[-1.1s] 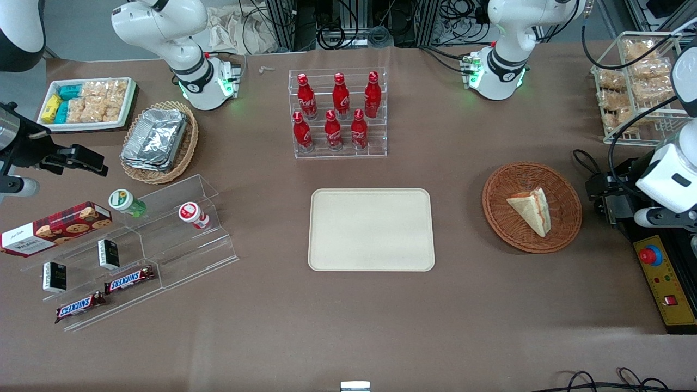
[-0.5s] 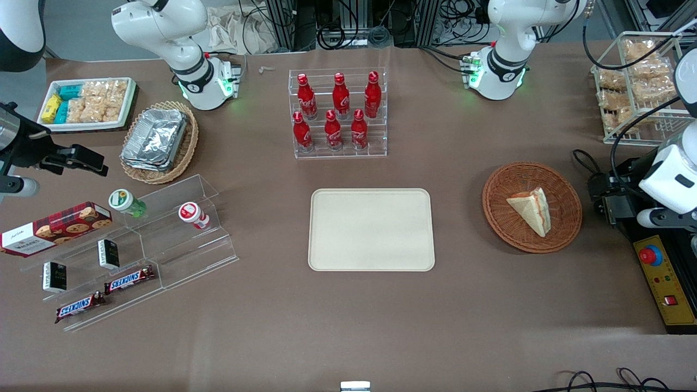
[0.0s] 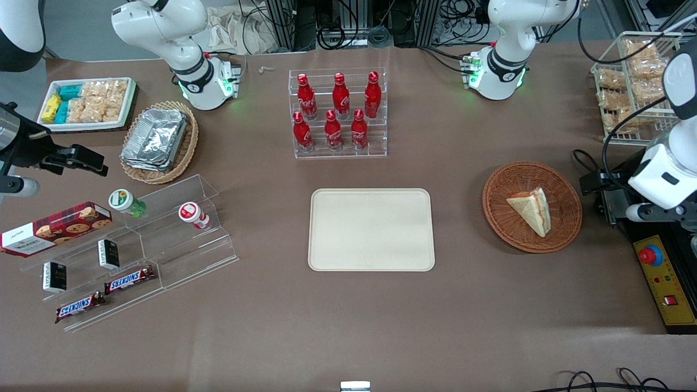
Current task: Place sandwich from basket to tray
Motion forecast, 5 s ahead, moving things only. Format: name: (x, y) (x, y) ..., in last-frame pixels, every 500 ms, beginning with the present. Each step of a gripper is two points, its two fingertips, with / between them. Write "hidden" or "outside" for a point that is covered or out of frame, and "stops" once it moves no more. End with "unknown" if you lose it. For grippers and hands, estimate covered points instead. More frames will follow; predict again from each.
triangular sandwich: (531, 209) (531, 209) (531, 209) (531, 209) (531, 209) (531, 210) (542, 211) (558, 208) (541, 207) (507, 207) hidden
gripper: (584, 192)/(627, 191) (559, 183)/(594, 177) (536, 194)/(566, 183) (526, 203)/(553, 190) (520, 209)/(545, 196) (524, 207)/(537, 199) (534, 206)/(539, 203) (554, 202)/(559, 199) (558, 192)/(564, 190) (507, 192)/(513, 191) (447, 197)/(453, 196)

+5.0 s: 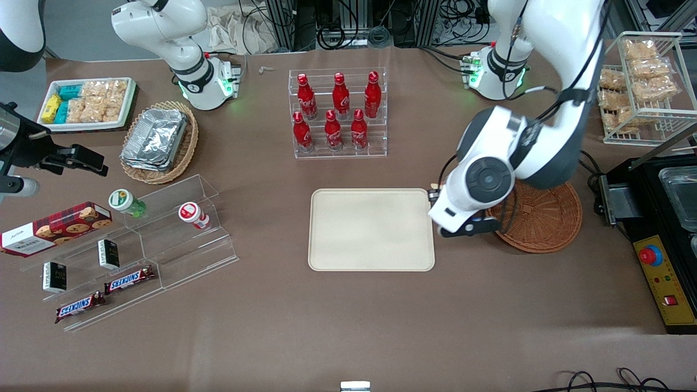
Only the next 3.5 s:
gripper: (449, 196)/(455, 195) (421, 211)/(426, 211) (413, 216)/(418, 215) (407, 220)/(426, 217) (432, 224)/(464, 216) (514, 216)/(551, 209) (561, 204)/(602, 202) (583, 193)/(628, 191)

